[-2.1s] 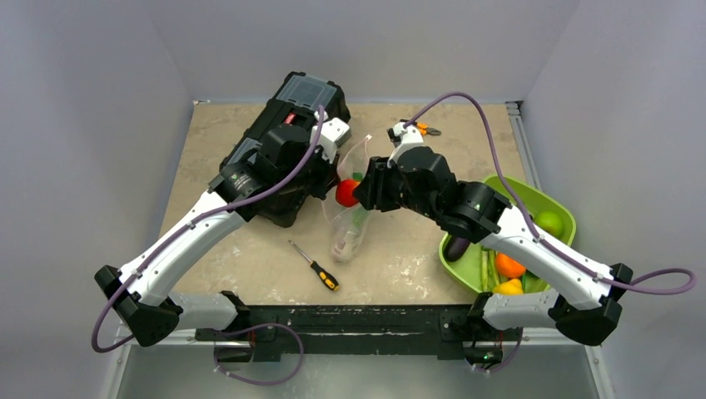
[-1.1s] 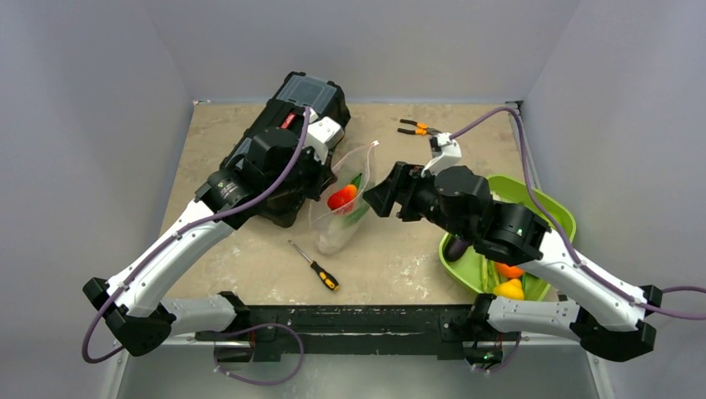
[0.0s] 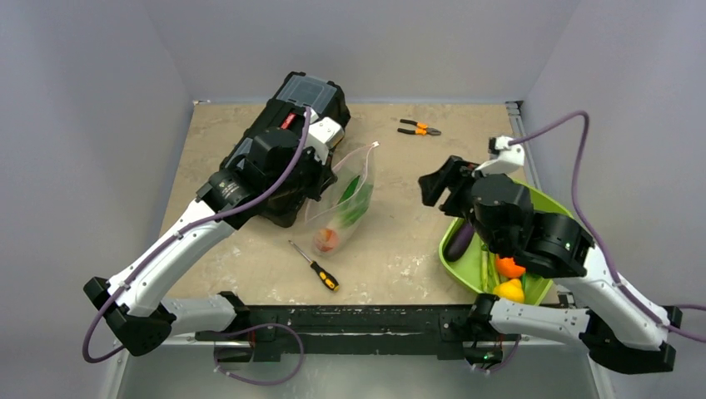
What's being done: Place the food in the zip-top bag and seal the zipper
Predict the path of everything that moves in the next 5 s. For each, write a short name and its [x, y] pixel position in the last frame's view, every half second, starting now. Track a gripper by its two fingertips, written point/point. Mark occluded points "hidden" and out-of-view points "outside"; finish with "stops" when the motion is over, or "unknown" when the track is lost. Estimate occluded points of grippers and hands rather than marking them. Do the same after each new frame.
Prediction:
orange: [510, 263] [510, 263] [511, 262] [508, 259] [502, 244] [489, 212] [440, 192] [384, 175] [366, 174] [365, 181] [362, 186]
robot's right gripper: [421, 177]/[445, 183] [486, 212]/[501, 227] [527, 223]/[538, 253] [508, 238]/[515, 269] [506, 238]/[510, 256] [491, 203]/[500, 223] [381, 181]/[394, 183] [351, 163]/[363, 172] [351, 168]/[365, 180] [345, 172]/[363, 182] [359, 174]/[377, 181]

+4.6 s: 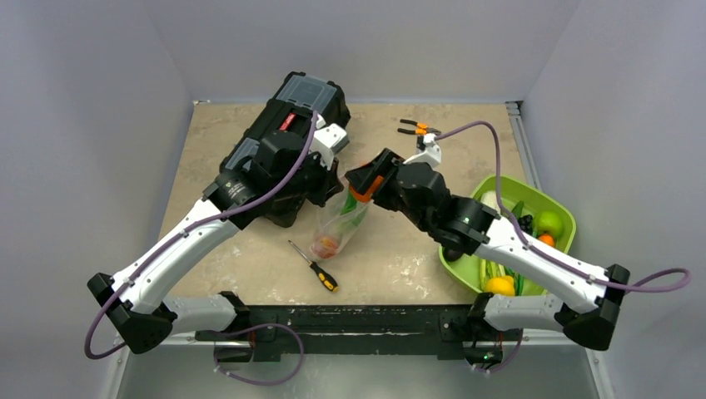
orange: [365, 183] [361, 187] [359, 190] [367, 194] [374, 198] hidden [395, 197] [374, 168] [369, 172] [361, 184] [377, 196]
robot's right gripper: [352, 175]/[370, 184] [346, 176]/[366, 182] [347, 181]/[368, 189] [360, 183]/[383, 189] [361, 193]/[385, 196] [387, 199]/[413, 200] [383, 193]/[409, 194] [341, 175]/[362, 173] [350, 168]/[368, 173] [339, 182]/[359, 185] [365, 184]/[389, 184]

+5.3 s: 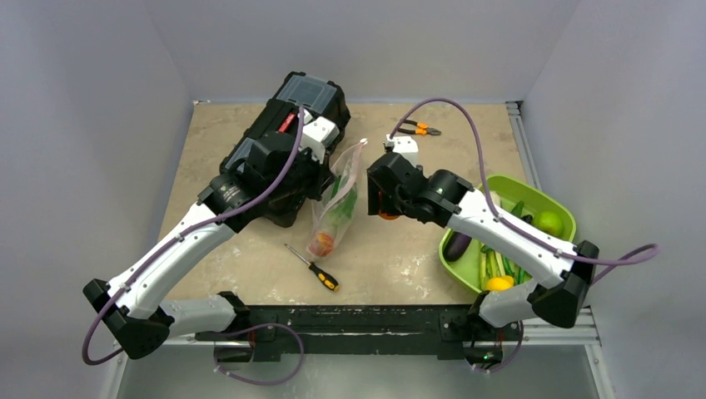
clear zip-top bag: [336, 201] [345, 206] [354, 210] [351, 211] [345, 212] [344, 211] [344, 208] [344, 206] [346, 200] [359, 211] [371, 224]
red peach: [321, 244] [329, 245] [336, 246] [335, 249] [332, 253] [332, 253] [333, 251] [334, 249] [336, 245] [343, 242] [350, 243]
green leafy vegetable: [339, 206] [347, 216] [356, 226] [353, 225] [347, 224] [346, 222] [346, 220] [347, 218] [348, 214] [356, 219] [362, 227]
orange: [388, 204] [377, 196] [365, 188] [365, 187] [362, 186] [364, 187] [366, 187] [368, 187] [368, 186] [412, 207] [447, 224]
robot's left gripper: [336, 178]/[336, 178] [348, 185]/[348, 185] [351, 186]/[351, 186] [349, 189]/[349, 189] [347, 186]/[347, 186] [341, 183]/[341, 183] [344, 181]/[344, 181] [345, 183]/[345, 183] [342, 176]/[342, 176] [359, 170]/[359, 170] [403, 199]/[403, 199]
robot's right gripper: [376, 202]/[400, 201] [370, 184]/[390, 185] [350, 191]/[360, 186] [352, 191]/[357, 187] [351, 185]/[357, 187] [343, 178]/[355, 182] [364, 195]/[380, 200] [359, 182]/[378, 190] [355, 179]/[376, 186] [387, 199]/[410, 204] [440, 214]/[462, 223]

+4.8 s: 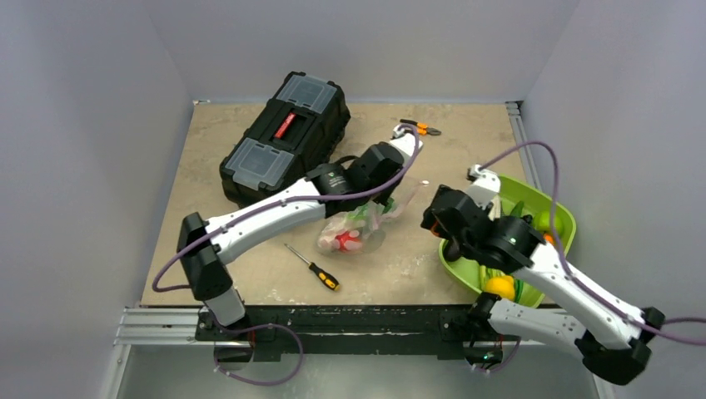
clear zip-top bag: [367, 219] [378, 234] [388, 220] [398, 205] [397, 230] [397, 244] [371, 210] [358, 184] [361, 199] [360, 211] [359, 206]
red peach: [347, 240] [355, 249] [368, 249] [381, 249] [378, 271] [386, 286] [357, 251] [332, 208] [335, 217] [334, 223] [330, 218]
green leafy vegetable: [361, 223] [365, 236] [384, 226] [403, 215] [414, 248] [415, 258] [380, 219] [347, 178] [354, 194] [359, 207] [354, 208]
orange: [443, 223] [454, 228] [461, 225] [468, 222] [467, 216] [461, 213] [447, 215] [445, 214] [423, 212] [400, 210] [393, 197]
robot's left gripper: [388, 186]/[388, 186] [413, 215]/[413, 215] [423, 243]/[423, 243] [394, 185]/[394, 185] [423, 216]/[423, 216] [386, 213]/[386, 213] [368, 190]/[368, 190] [378, 185]/[378, 185] [380, 225]/[380, 225] [376, 208]/[376, 208] [371, 192]/[371, 192]
robot's right gripper: [430, 213]/[453, 221] [434, 220]/[454, 228] [456, 218]/[473, 227] [450, 214]/[466, 222] [449, 207]/[467, 213] [439, 204]/[458, 210] [426, 213]/[448, 218] [425, 208]/[447, 213] [405, 224]/[421, 224] [381, 215]/[394, 207] [374, 199]/[389, 190]

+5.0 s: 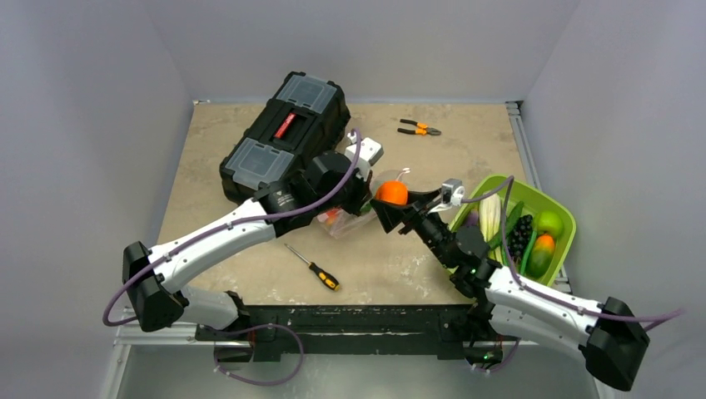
red peach: [330, 217] [341, 233] [341, 232] hidden [332, 221] [334, 228] stops
green leafy vegetable: [354, 207] [356, 217] [353, 216] hidden hidden [349, 223] [351, 216] [356, 213] stops
orange: [393, 197] [393, 190] [389, 182] hidden hidden [383, 226] [396, 262] [419, 281] [425, 275] [420, 269] [420, 269]
robot's left gripper: [371, 195]/[371, 195] [366, 172]/[366, 172] [361, 166]/[361, 166] [363, 170]/[363, 170] [351, 169]/[351, 169] [357, 172]/[357, 172] [351, 166]/[351, 166] [348, 170]/[348, 170] [351, 171]/[351, 171] [357, 172]/[357, 172] [357, 172]/[357, 172]
robot's right gripper: [375, 199]/[390, 191] [364, 185]/[381, 176] [362, 177]/[379, 167] [346, 184]/[364, 173] [335, 193]/[352, 178] [343, 198]/[368, 181] [369, 195]/[369, 195] [386, 224]/[414, 221] [400, 241]/[425, 246] [378, 192]/[388, 198] [373, 193]/[379, 196]

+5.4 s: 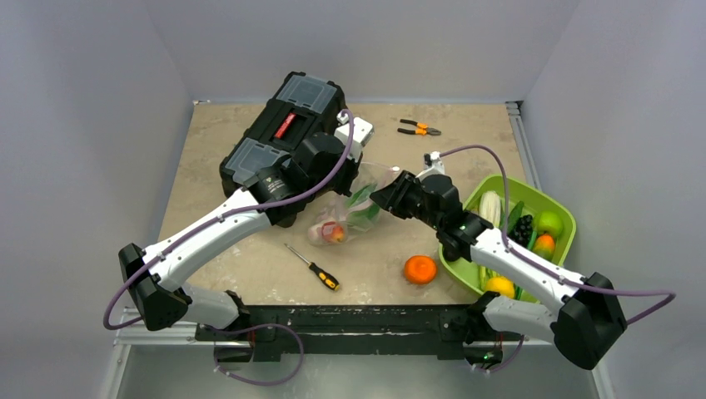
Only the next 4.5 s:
clear zip-top bag: [354, 206] [355, 207] [366, 213] [368, 211] [364, 207] [364, 206] [364, 206] [364, 207] stops
green leafy vegetable: [355, 213] [357, 213] [367, 215] [371, 215] [368, 214] [367, 214] [367, 214] [367, 215] stops
orange: [420, 269] [420, 269] [420, 269] [420, 269] [420, 269] [420, 269] [415, 268] [410, 242] [402, 195] [376, 196]
robot's right gripper: [373, 195]/[378, 197] [377, 200]/[377, 200] [418, 219]/[418, 219] [414, 223]/[433, 225] [420, 261]/[447, 263] [415, 258]/[437, 272] [403, 261]/[427, 278] [396, 245]/[414, 253] [397, 196]/[414, 199] [363, 186]/[392, 187]

